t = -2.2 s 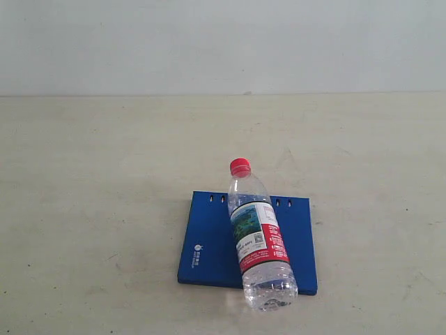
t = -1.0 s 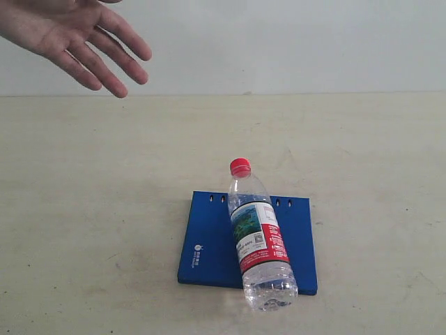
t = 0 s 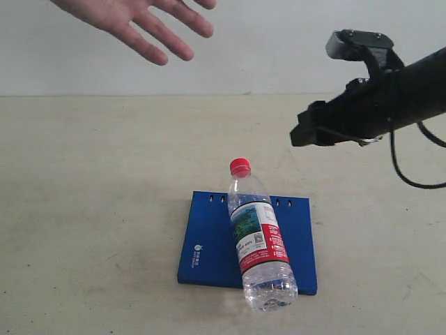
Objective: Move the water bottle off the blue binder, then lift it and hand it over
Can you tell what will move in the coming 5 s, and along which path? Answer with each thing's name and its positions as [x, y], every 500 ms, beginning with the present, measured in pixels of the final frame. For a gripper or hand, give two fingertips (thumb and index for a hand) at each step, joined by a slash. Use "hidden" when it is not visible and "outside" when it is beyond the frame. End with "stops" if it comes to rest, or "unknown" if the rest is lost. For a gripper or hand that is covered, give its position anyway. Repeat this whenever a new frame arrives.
clear water bottle with red cap: [259, 235] [259, 235] [252, 238] [250, 240] [244, 243] [208, 248] [190, 223] [242, 188] [306, 148] [351, 137] [390, 135]
human hand: [183, 0]/[213, 5] [180, 7]/[195, 40] [177, 13]/[183, 44] [177, 22]/[182, 47] [182, 30]/[186, 51] [188, 29]/[192, 50] [190, 27]/[194, 48] [182, 23]/[186, 45] [171, 18]/[175, 41] stops
robot's right gripper: [290, 139]/[322, 136] [215, 152]/[250, 157] [218, 170]/[233, 173] [211, 174]/[242, 178] [218, 175]/[241, 178] [222, 190]/[237, 191] [230, 180]/[238, 179] [244, 136]/[250, 131] [298, 62]/[303, 52] [404, 29]/[411, 21] [410, 24]/[410, 24]

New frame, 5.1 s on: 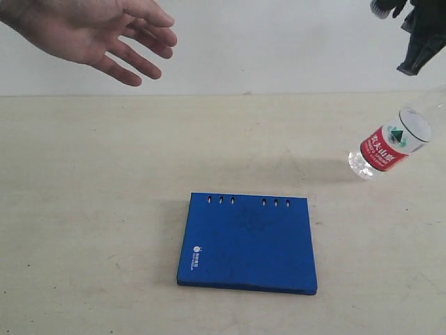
clear water bottle with red cap: [398, 134] [374, 106] [347, 120] [364, 119] [374, 119] hidden hidden hidden hidden [364, 117] [364, 117]
human hand: [172, 22]/[175, 43] [169, 29]/[171, 48] [164, 33]/[167, 51] [158, 31]/[160, 51] [164, 22]/[166, 46] [183, 10]/[186, 39] [186, 7]/[192, 36] [183, 0]/[194, 32] [196, 0]/[204, 38] [187, 0]/[197, 37] [165, 15]/[178, 51]
robot's left gripper: outside outside outside outside outside outside outside [67, 171]/[69, 170] [110, 192]/[112, 191] [124, 217]/[141, 201] [133, 226]/[147, 209]
robot's right gripper: [408, 26]/[408, 25] outside [283, 108]/[283, 107] [253, 163]/[253, 163] [254, 244]/[254, 244] [243, 245]/[270, 207] [279, 233]/[318, 213] [264, 278]/[299, 255] [308, 228]/[348, 219] [286, 209]/[327, 213] [303, 226]/[337, 236]

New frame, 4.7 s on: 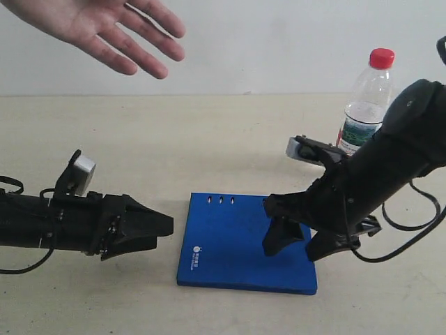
blue ring binder: [248, 243] [248, 243] [248, 243] [220, 236] [193, 248] [189, 251] [193, 257] [210, 253] [210, 253] [215, 251] [213, 245]
human hand: [171, 0]/[183, 33] [162, 26]/[175, 63] [164, 21]/[177, 57] [162, 19]/[176, 54] [161, 16]/[174, 50] [158, 16]/[172, 49] [155, 6]/[169, 39] [154, 10]/[168, 42] [156, 6]/[169, 38] [162, 0]/[174, 31] [173, 5]/[182, 34]
robot's left gripper: [132, 227]/[146, 210] [148, 225]/[163, 210] [145, 227]/[164, 215] [145, 226]/[164, 215] [151, 222]/[168, 210] [125, 202]/[141, 188] [112, 210]/[130, 197] [117, 210]/[133, 195] [113, 225]/[131, 206] [157, 229]/[165, 211] [163, 218]/[164, 216]
robot's right gripper: [264, 252]/[303, 256] [296, 220]/[326, 230] [287, 235]/[315, 246] [259, 210]/[274, 223] [240, 247]/[244, 248] [244, 247]/[245, 247] [252, 256]/[252, 256] [305, 221]/[305, 221] [274, 237]/[299, 243] [244, 220]/[257, 228] [255, 251]/[264, 253]

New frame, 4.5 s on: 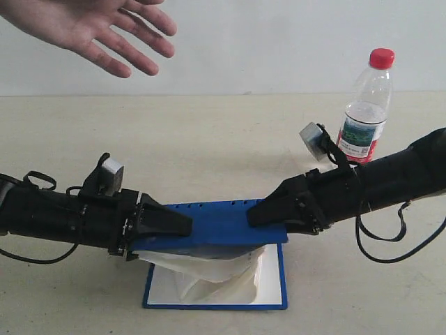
blue ring binder: [215, 251] [213, 245] [212, 238] [211, 238] [209, 247] [206, 252] [209, 253] [213, 254] [223, 253] [243, 247] [263, 241]
human hand: [162, 0]/[174, 31] [173, 5]/[182, 34] [184, 9]/[190, 36] [191, 14]/[195, 39] [197, 15]/[199, 41] [193, 14]/[196, 40] [193, 17]/[197, 42] [193, 18]/[198, 42] [193, 15]/[197, 34] [190, 7]/[193, 17] [187, 0]/[189, 1]
robot's left gripper: [157, 229]/[165, 211] [163, 218]/[164, 216] [162, 218]/[162, 217] [155, 225]/[156, 225] [154, 229]/[155, 229] [151, 233]/[152, 234] [142, 232]/[149, 231] [76, 171]/[77, 171] outside outside outside
robot's right gripper: [244, 220]/[257, 228] [255, 251]/[264, 253] [295, 278]/[312, 267] [274, 227]/[292, 210] [238, 222]/[249, 210] [229, 249]/[235, 239] [231, 248]/[236, 241] [234, 249]/[239, 242] [236, 252]/[242, 246] [265, 251]/[270, 243] [295, 240]/[299, 225]

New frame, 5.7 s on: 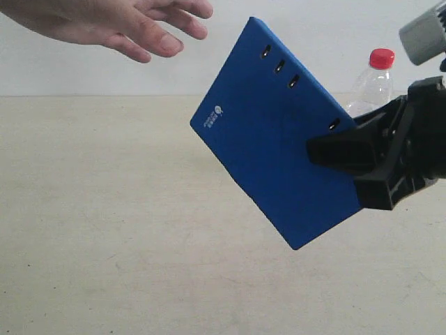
blue ring binder: [279, 133] [243, 101] [225, 72] [194, 79] [181, 87] [174, 85] [172, 90] [172, 93] [169, 94] [165, 94] [167, 98]
human hand: [180, 47]/[210, 13] [187, 52]/[200, 11] [182, 39]/[188, 3] [161, 54]/[170, 10] [163, 50]/[165, 13] [161, 52]/[161, 13] [160, 59]/[160, 15] [160, 63]/[160, 17] [158, 64]/[158, 18] [154, 64]/[155, 18] [157, 68]/[158, 22]
robot's right gripper: [310, 147]/[321, 137] [273, 125]/[283, 117] [253, 62]/[263, 55] [244, 55]/[273, 40] outside outside outside outside outside outside [383, 13]/[383, 13]

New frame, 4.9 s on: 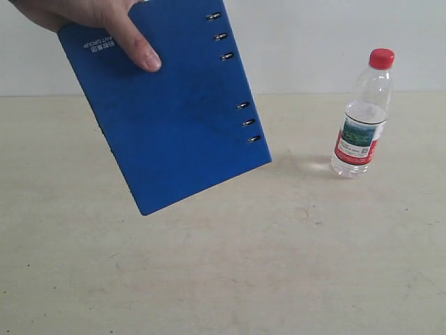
blue ring binder: [167, 97] [167, 102] [164, 100] [165, 102] [165, 107] [165, 106] [163, 106] [164, 102] [167, 97] stops
human hand: [157, 67]/[157, 21] [158, 72]/[159, 25] [154, 71]/[155, 24] [156, 73]/[157, 27] [157, 79]/[158, 31] [156, 79]/[157, 31] [155, 78]/[156, 32] [156, 75]/[157, 28] [159, 70]/[160, 23] [159, 72]/[160, 26] [159, 75]/[160, 27]
robot's right gripper: outside outside [405, 249]/[405, 249] outside outside outside outside outside outside outside [382, 308]/[382, 308]

